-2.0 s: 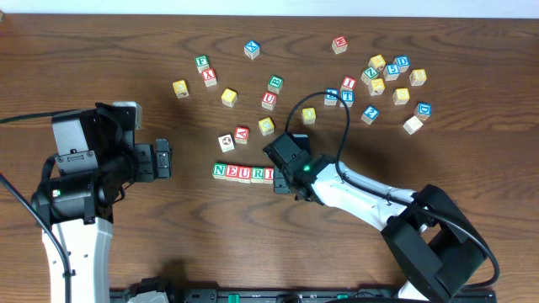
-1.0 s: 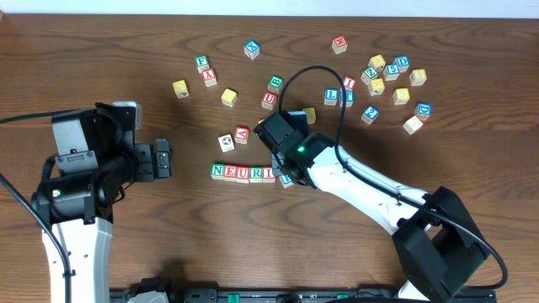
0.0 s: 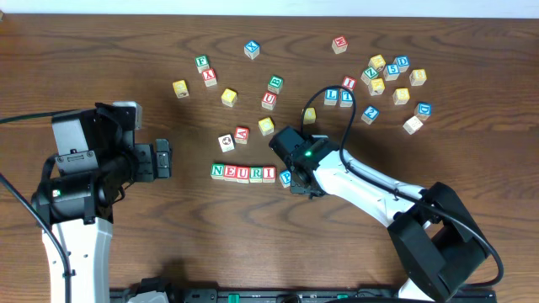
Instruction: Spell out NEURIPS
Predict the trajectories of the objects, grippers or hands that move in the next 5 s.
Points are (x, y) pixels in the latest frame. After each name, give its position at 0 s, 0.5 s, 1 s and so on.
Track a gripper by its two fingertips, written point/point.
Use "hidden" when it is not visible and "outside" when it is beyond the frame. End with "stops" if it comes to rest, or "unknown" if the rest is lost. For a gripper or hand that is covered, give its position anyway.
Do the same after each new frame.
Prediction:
right gripper: (296, 183)/(310, 183) (284, 184)/(299, 185) stops

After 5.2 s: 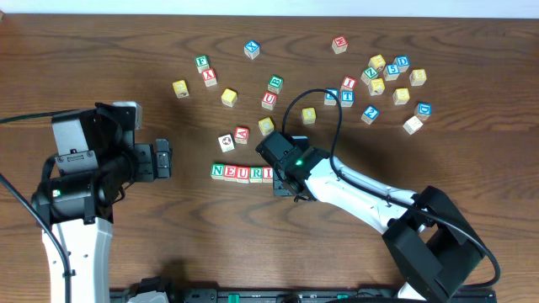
right gripper: (280, 183)/(295, 183) (283, 185)/(298, 186) (285, 184)/(300, 185) (287, 180)/(302, 180) (299, 180)/(313, 181) (338, 146)/(353, 146) (365, 111)/(381, 113) (382, 98)/(397, 100) (392, 98)/(407, 101) (404, 88)/(419, 91) (398, 94)/(414, 96)

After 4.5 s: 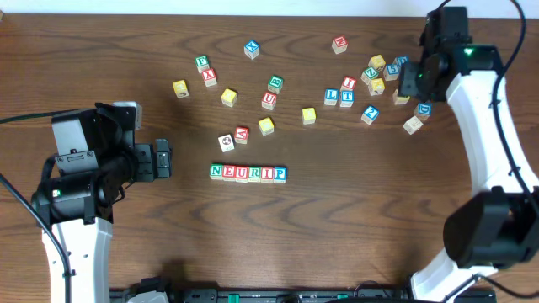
right gripper: (404, 88)/(419, 91) (398, 94)/(414, 96) (391, 99)/(409, 101) (390, 96)/(409, 98) (392, 92)/(410, 93) (392, 88)/(411, 90) (392, 87)/(411, 89) (392, 89)/(410, 90) (392, 94)/(409, 94) (391, 95)/(406, 96) (396, 79)/(410, 80)

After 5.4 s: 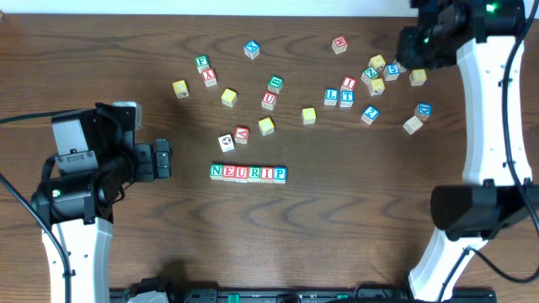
right gripper: (403, 59)/(417, 61) (339, 98)/(354, 98) (294, 141)/(309, 140) (296, 182)/(311, 182) (294, 190)/(308, 190) (293, 187)/(307, 187) (291, 181)/(306, 181) (289, 179)/(303, 179) stops

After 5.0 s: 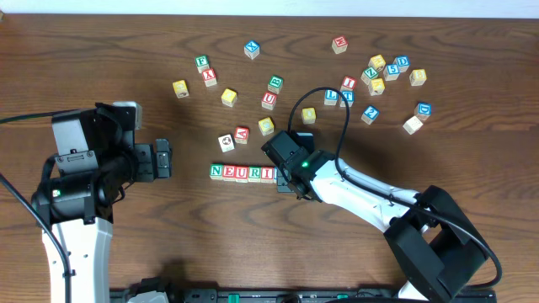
right gripper: (287, 179)/(302, 179) (287, 180)/(302, 180) (287, 181)/(303, 181) (287, 182)/(304, 182) (286, 174)/(305, 175) (289, 170)/(308, 171) (298, 180)/(315, 180) (303, 185)/(318, 186) (301, 186)/(316, 187) stops

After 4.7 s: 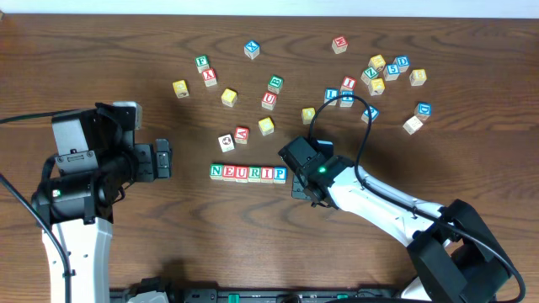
right gripper: (299, 186)/(314, 188) (297, 183)/(313, 185) (296, 181)/(311, 183) (294, 179)/(309, 180) (294, 178)/(309, 179) (298, 184)/(313, 184) (294, 192)/(309, 192) (287, 194)/(303, 195) stops

